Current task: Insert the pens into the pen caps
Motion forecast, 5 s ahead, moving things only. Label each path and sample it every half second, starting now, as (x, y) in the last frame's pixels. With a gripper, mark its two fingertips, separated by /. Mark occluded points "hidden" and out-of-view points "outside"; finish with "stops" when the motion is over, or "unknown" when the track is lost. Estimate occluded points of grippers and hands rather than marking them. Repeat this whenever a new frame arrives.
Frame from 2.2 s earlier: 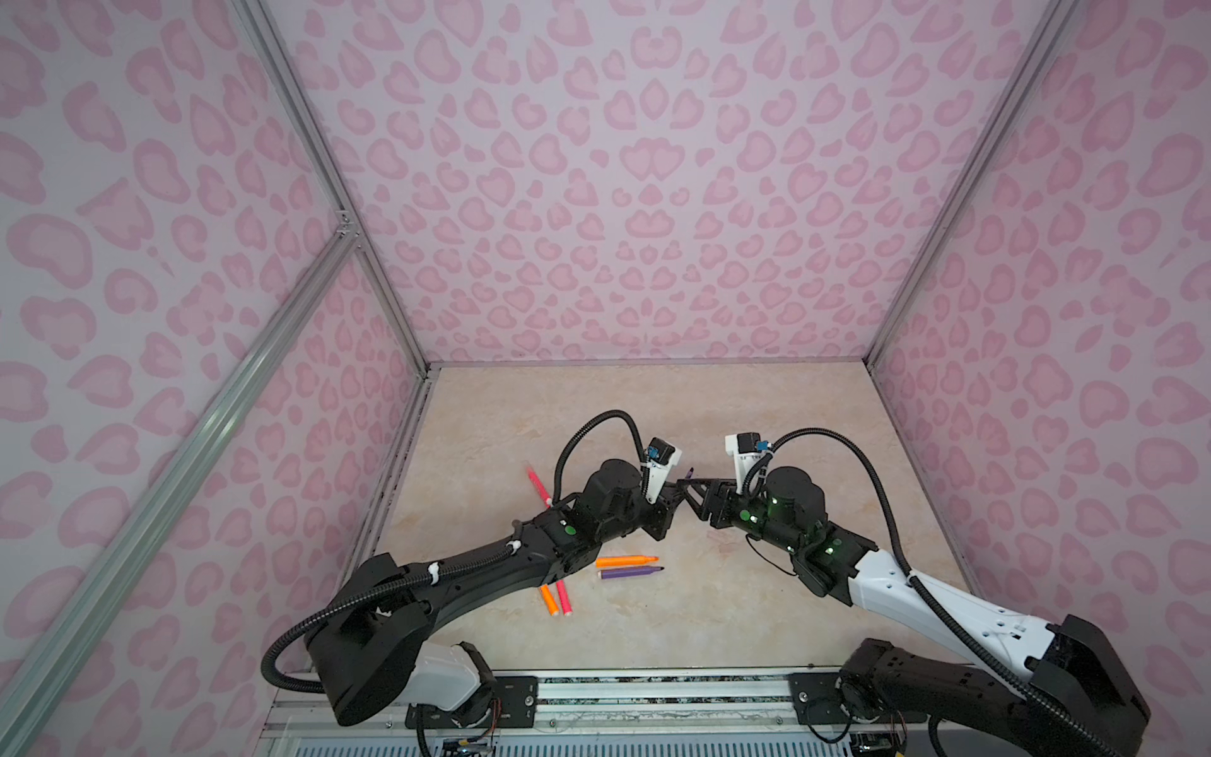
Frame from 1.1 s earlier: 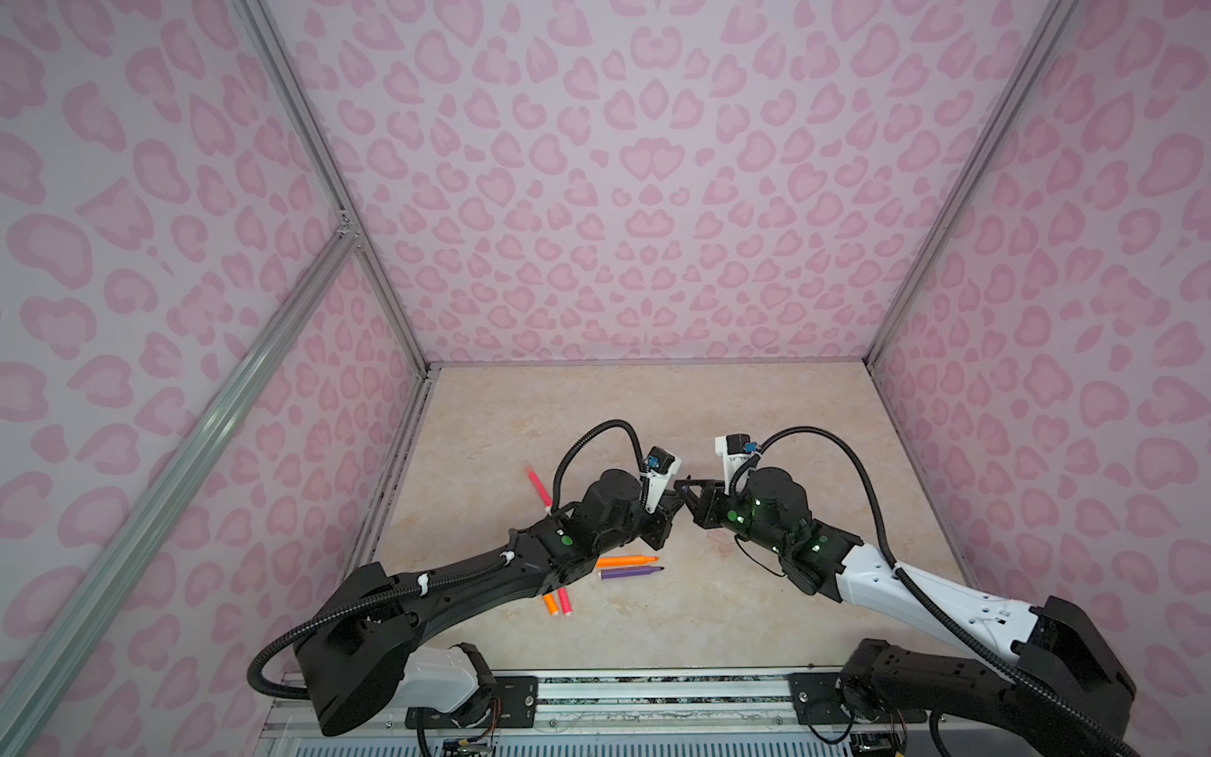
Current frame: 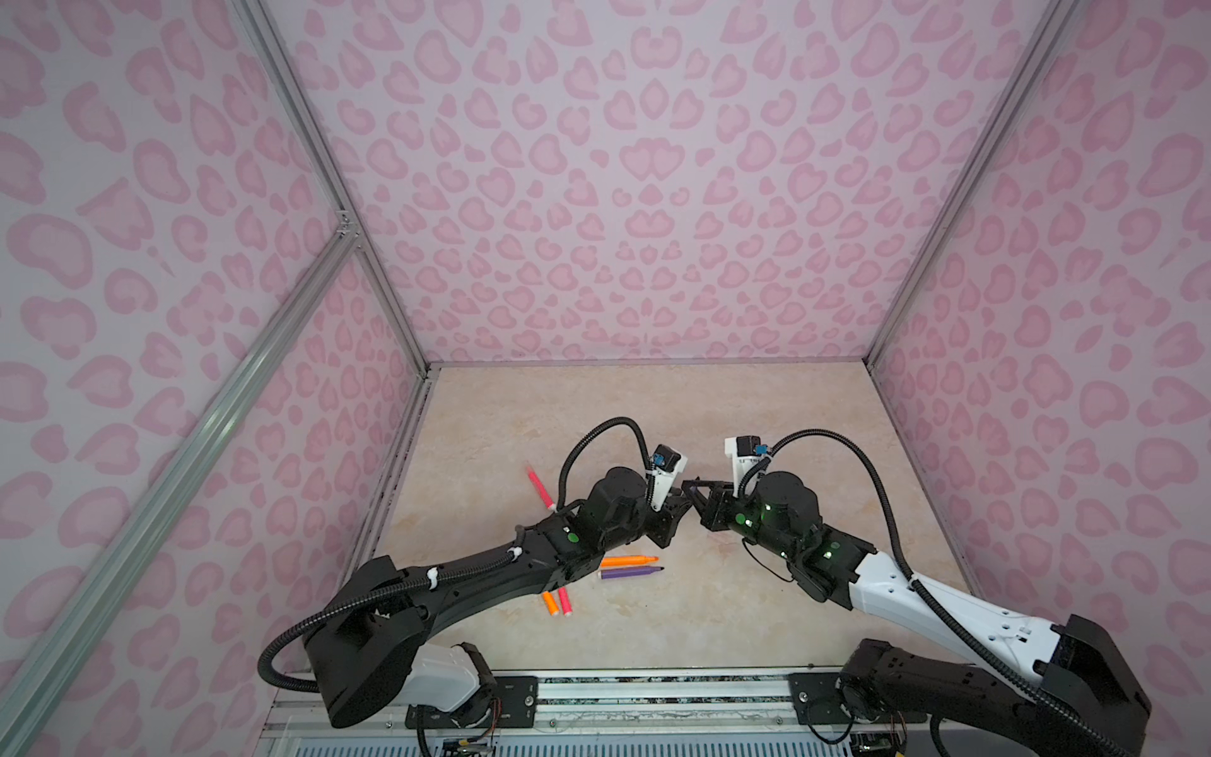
purple pen: (681, 498) (681, 498) (632, 477) hidden (587, 469) (591, 467) (594, 467) (597, 467) stops
robot's left gripper: (682, 492)/(692, 500) (687, 495)/(693, 500) (647, 473)/(654, 476) (575, 465)/(583, 464) (583, 466)/(591, 465) (587, 465)/(594, 464) (591, 466)/(598, 466) stops
robot's right gripper: (683, 485)/(687, 485) (683, 485)/(687, 485) (683, 482)/(710, 482) (679, 478)/(707, 482) (659, 513)/(683, 512) (663, 514)/(680, 512) (662, 511)/(679, 509) stops

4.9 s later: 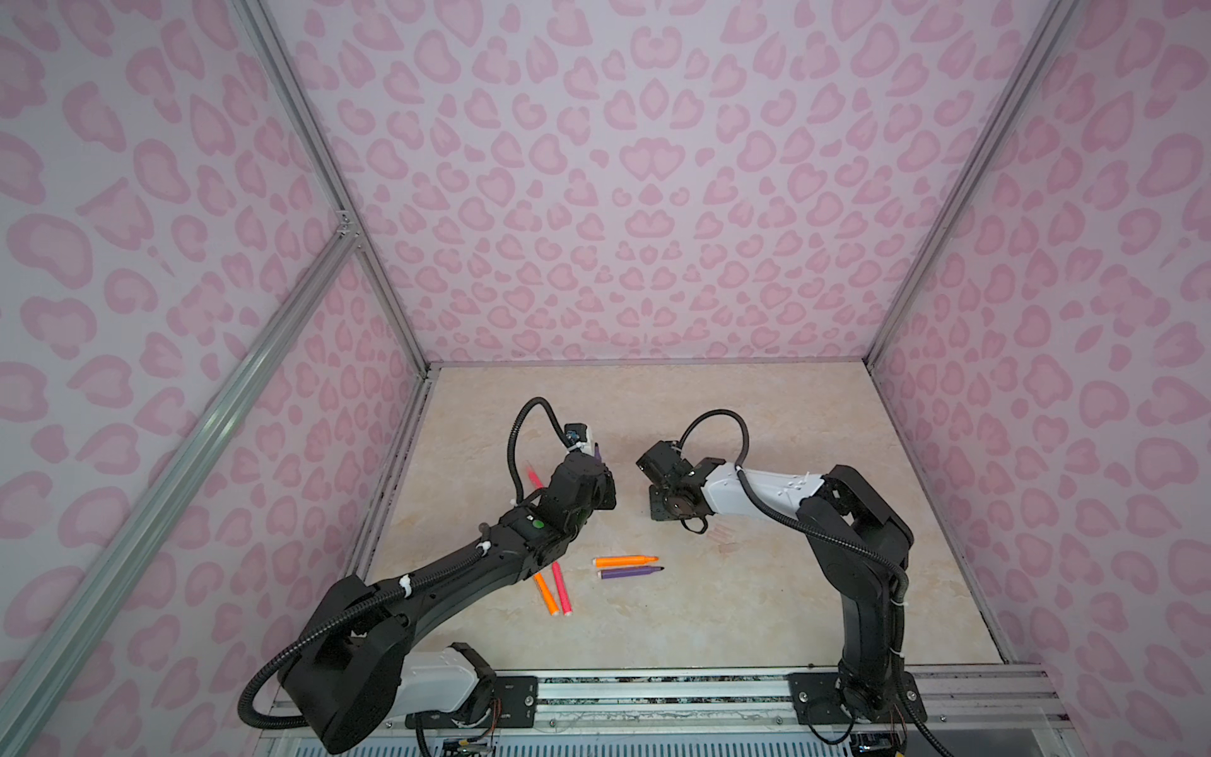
purple pen: (602, 466) (619, 473) (674, 500) (687, 498) (700, 503) (698, 503) (698, 503) (696, 503) (690, 505) stops
robot's left gripper: (597, 467)/(604, 467) (619, 470)/(626, 471) (680, 491)/(685, 495) (700, 495)/(705, 499) (703, 500)/(709, 504) (700, 499)/(706, 504) (699, 498)/(705, 503) (698, 497)/(704, 502) (688, 497)/(694, 502) stops
robot's right gripper: (665, 509)/(672, 508) (688, 506)/(692, 506) (734, 469)/(737, 471) (741, 454)/(743, 455) (733, 447)/(735, 448) (707, 459)/(709, 460) (710, 457)/(713, 457) (706, 460)/(709, 461) (694, 465)/(696, 466) stops

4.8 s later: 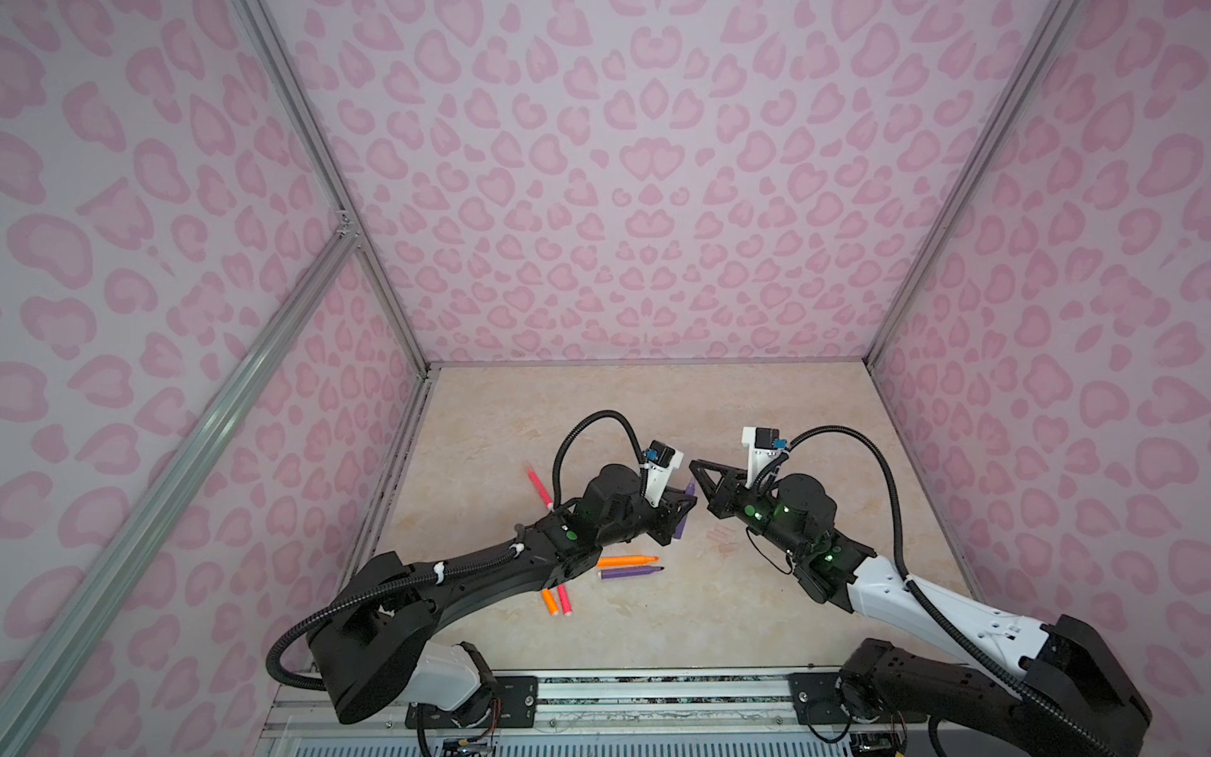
robot's right gripper: (691, 464)/(694, 464) (679, 466)/(681, 466) (668, 461)/(670, 460) (673, 460)/(675, 458) (704, 477)/(706, 475) (711, 479)/(714, 477) (699, 479)/(701, 478) (687, 489)/(700, 483) (693, 448)/(715, 446) (678, 454)/(686, 453) (669, 466)/(673, 466)

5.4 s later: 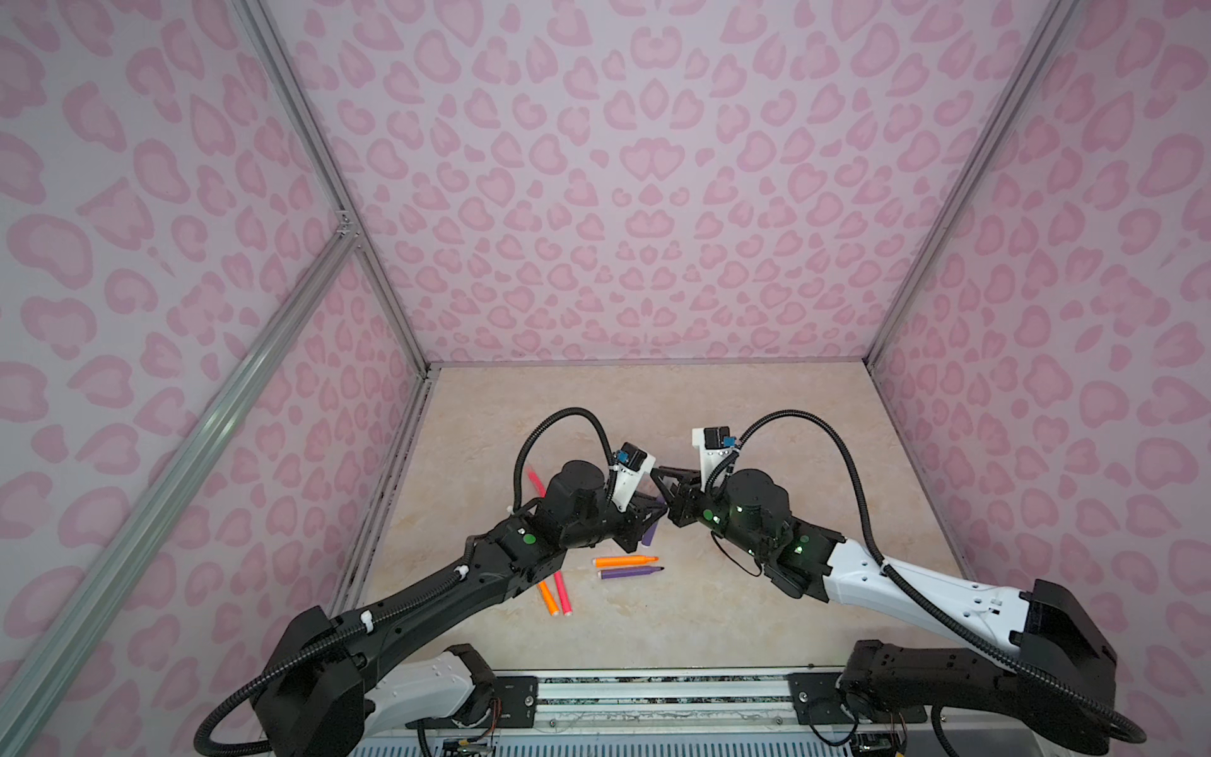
purple pen: (657, 515) (651, 522) (653, 539) (656, 555) (662, 539) (670, 507) (673, 508) (675, 509) (669, 512) (627, 506) (565, 493)
robot's left gripper: (658, 499)/(664, 503) (652, 505)/(657, 509) (641, 504)/(646, 508) (657, 521)/(660, 525) (642, 460)/(642, 460) (619, 466)/(643, 474) (663, 485)/(688, 503) (676, 496)/(700, 517) (681, 504)/(686, 507) (619, 471)/(624, 471) (562, 477)/(567, 475)
robot's right gripper: (652, 475)/(655, 474) (643, 479)/(646, 478) (634, 484)/(638, 483) (654, 504)/(657, 503) (648, 515)/(652, 513) (672, 471)/(676, 470) (679, 472)/(682, 471) (683, 473)/(686, 473) (671, 477)/(673, 477) (676, 469)/(696, 469) (670, 475)/(699, 476)

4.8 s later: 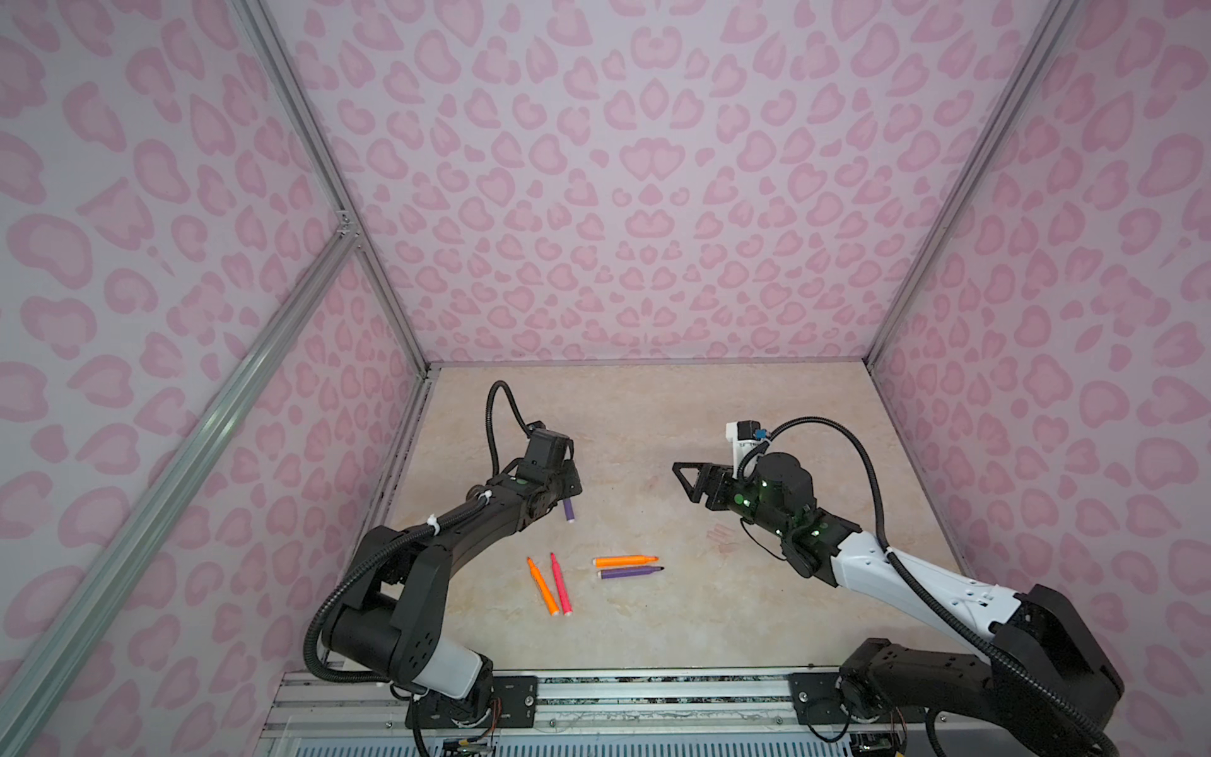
robot's left gripper: (563, 478)/(568, 477) (560, 481)/(565, 479) (559, 486)/(572, 483) (572, 480)/(593, 478) (609, 510)/(632, 519) (621, 547)/(642, 561) (611, 551)/(633, 565) (617, 546)/(625, 550) stops
robot's right gripper: (674, 467)/(700, 469) (659, 479)/(690, 477) (658, 476)/(690, 474) (666, 465)/(700, 463) (712, 453)/(748, 457) stops

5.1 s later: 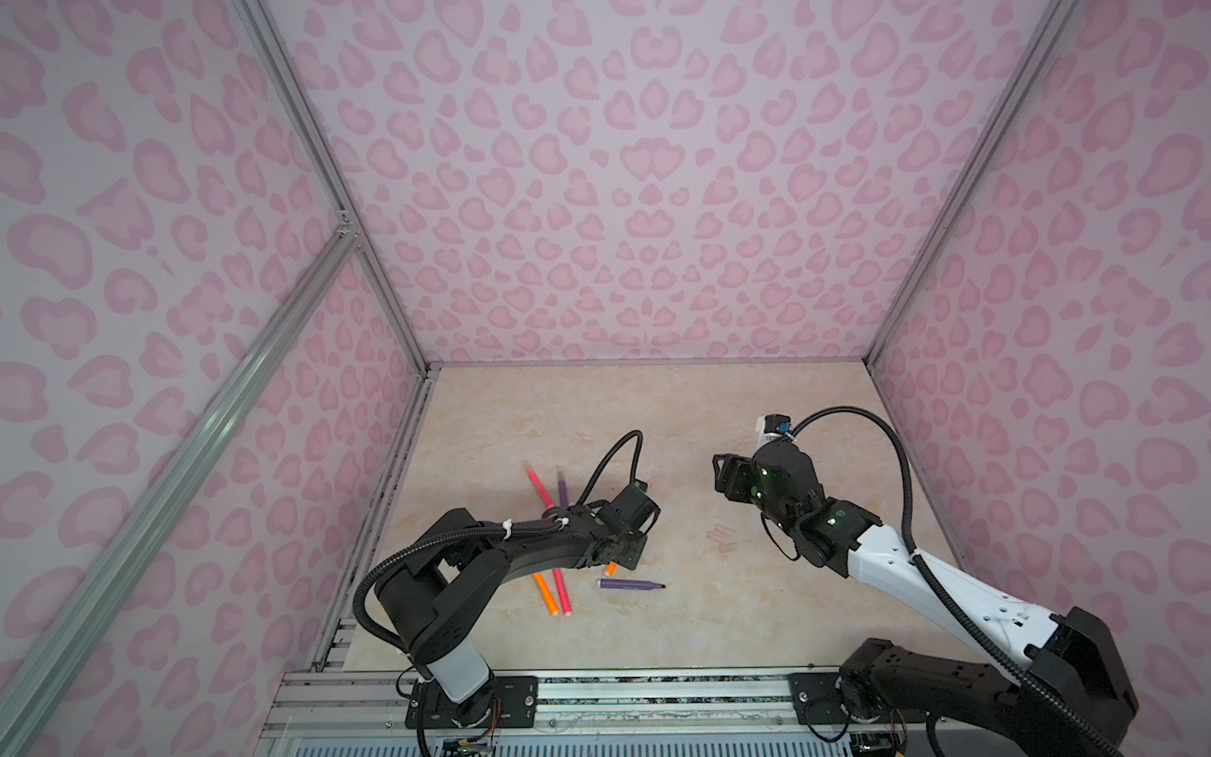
orange pen: (623, 547) (622, 532) (640, 496) (651, 504) (661, 514) (663, 515) (662, 515) (626, 502) (568, 480) stops
robot's left gripper: (620, 543)/(626, 546) (640, 490)/(647, 492) (644, 491)/(650, 493) (664, 500)/(670, 504) (667, 505)/(673, 510) (666, 502)/(673, 506) (669, 504)/(676, 509) (617, 474)/(623, 475) (569, 478)/(576, 477) stops
robot's right gripper: (715, 458)/(748, 464) (712, 466)/(744, 471) (686, 479)/(708, 480) (663, 488)/(681, 485) (660, 491)/(668, 489) (662, 488)/(665, 488) (662, 490)/(665, 489) (658, 485)/(685, 482) (664, 457)/(695, 462) (635, 484)/(665, 481) (650, 487)/(674, 484)

